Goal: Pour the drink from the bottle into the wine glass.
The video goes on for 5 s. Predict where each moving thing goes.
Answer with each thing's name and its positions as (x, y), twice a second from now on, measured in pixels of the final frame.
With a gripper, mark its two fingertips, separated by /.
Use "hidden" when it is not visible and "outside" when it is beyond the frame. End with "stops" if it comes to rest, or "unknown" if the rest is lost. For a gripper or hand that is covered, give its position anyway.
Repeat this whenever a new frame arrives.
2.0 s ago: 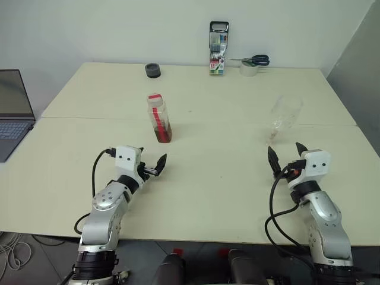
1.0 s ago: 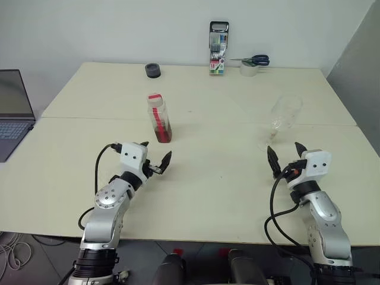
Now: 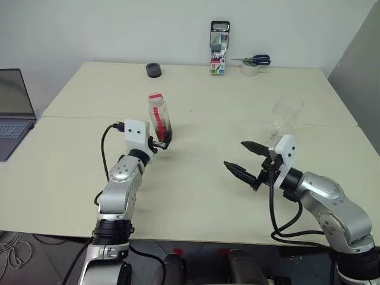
clear plastic drink bottle: (160, 119) (160, 119) (160, 119) (163, 119) (169, 121) (196, 129) (214, 141) (217, 146) stops
white bottle cap with red stripe: (155, 99) (155, 99) (155, 99) (158, 99) (165, 101) (192, 108) (214, 122) (219, 128) (221, 130) stops
left gripper: (147, 128)/(171, 132) (147, 114)/(171, 117) (147, 103)/(171, 106) (150, 104)/(171, 106) (159, 106)/(177, 109) (193, 112)/(208, 121) (217, 124)/(226, 140) (221, 130)/(229, 147) stops
right gripper: (224, 162)/(240, 142) (222, 163)/(237, 141) (221, 162)/(235, 139) (221, 159)/(235, 136) (222, 156)/(236, 132) (229, 152)/(246, 128) (216, 137)/(237, 114) (208, 133)/(228, 113) (209, 132)/(224, 116) (212, 137)/(220, 121) (214, 137)/(232, 118)

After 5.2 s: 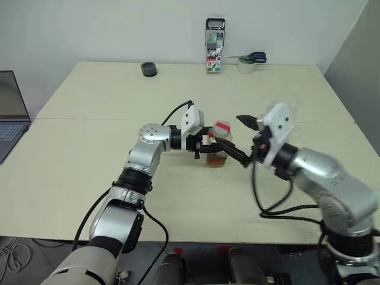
right gripper: (214, 137)/(236, 116) (210, 126)/(231, 112) (210, 134)/(219, 121) (213, 143)/(223, 122) (211, 136)/(228, 117) (206, 124)/(227, 113) (207, 126)/(221, 115) (214, 144)/(223, 120) (209, 135)/(224, 110) (212, 133)/(229, 108) (215, 134)/(232, 109)

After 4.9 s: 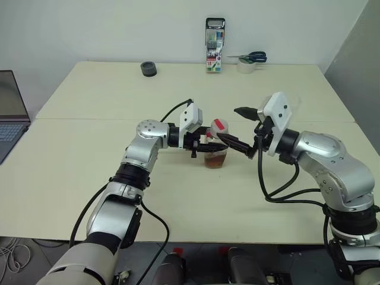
right gripper: (217, 134)/(234, 110) (208, 134)/(226, 107) (203, 131)/(220, 105) (209, 129)/(228, 106) (211, 129)/(231, 107) (214, 131)/(233, 108) (216, 132)/(235, 109) (216, 133)/(235, 110) (215, 134)/(234, 111) (214, 136)/(232, 112) (213, 137)/(230, 113)

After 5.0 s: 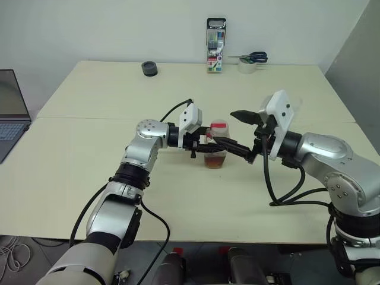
clear plastic drink bottle: (216, 145) (216, 146) (216, 148) (211, 145) (199, 137) (165, 123) (124, 119) (119, 119) stops
white bottle cap with red stripe: (219, 128) (222, 123) (226, 117) (242, 127) (273, 161) (284, 172) hidden hidden hidden (284, 172) hidden
left gripper: (220, 130)/(228, 148) (220, 131)/(228, 149) (220, 133)/(228, 150) (214, 131)/(223, 147) (200, 122)/(211, 136) (160, 110)/(176, 119) (113, 106)/(132, 109) (108, 114)/(132, 118) (111, 121)/(135, 126) (121, 140)/(143, 147) (169, 144)/(184, 164)
right gripper: (213, 137)/(230, 113) (214, 130)/(229, 109) (216, 123)/(227, 106) (230, 129)/(242, 116) (258, 155)/(273, 149) (250, 163)/(270, 150) (197, 157)/(211, 135) (185, 156)/(198, 134) (192, 159)/(205, 137) (226, 166)/(243, 149) (262, 140)/(287, 138)

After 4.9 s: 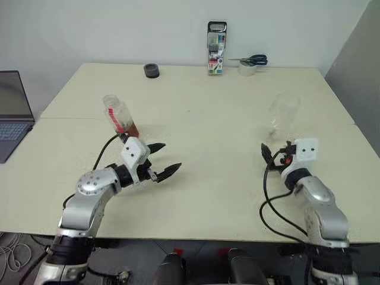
clear plastic drink bottle: (119, 119) (119, 119) (117, 120) (114, 121) (113, 121) (113, 121) (115, 121) (118, 120) (119, 119) (119, 118) (150, 101)
clear wine glass: (281, 121) (279, 120) (252, 121) (220, 122) (196, 127) (198, 125) (199, 125) (202, 125) stops
left gripper: (166, 144)/(182, 163) (182, 142)/(194, 165) (168, 142)/(182, 163) (151, 142)/(168, 161) (142, 137)/(161, 155) (146, 131)/(166, 148) (121, 148)/(144, 157) (111, 139)/(135, 144) (109, 126)/(132, 130) (108, 113)/(129, 117) (142, 98)/(161, 104)
right gripper: (262, 143)/(288, 141) (261, 128)/(281, 125) (239, 127)/(253, 124) (208, 131)/(220, 127) (185, 137)/(202, 126) (192, 141)/(209, 129) (216, 173)/(227, 151) (210, 178)/(219, 151) (206, 177)/(216, 148) (203, 175)/(213, 145) (216, 151)/(231, 127)

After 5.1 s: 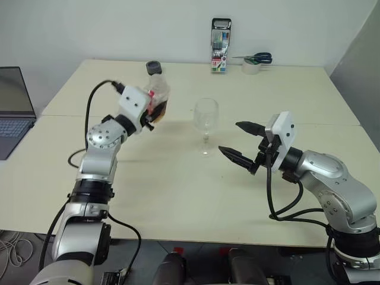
clear plastic drink bottle: (157, 97) (171, 84) (175, 80) (175, 77) (175, 75) (175, 71) (175, 68) (175, 65) (175, 65) (175, 68) (179, 77)
left gripper: (148, 95)/(167, 102) (178, 90)/(174, 73) (176, 88)/(179, 69) (178, 85)/(182, 66) (177, 83)/(182, 64) (176, 79)/(182, 61) (176, 77)/(181, 58) (175, 74)/(181, 55) (176, 73)/(182, 54) (176, 76)/(182, 57) (180, 84)/(183, 66)
right gripper: (218, 146)/(235, 123) (210, 140)/(229, 118) (205, 134)/(226, 114) (207, 134)/(227, 115) (207, 134)/(228, 115) (208, 134)/(228, 116) (207, 136)/(227, 117) (204, 138)/(225, 119) (204, 139)/(225, 120) (202, 140)/(222, 121) (201, 141)/(221, 121)

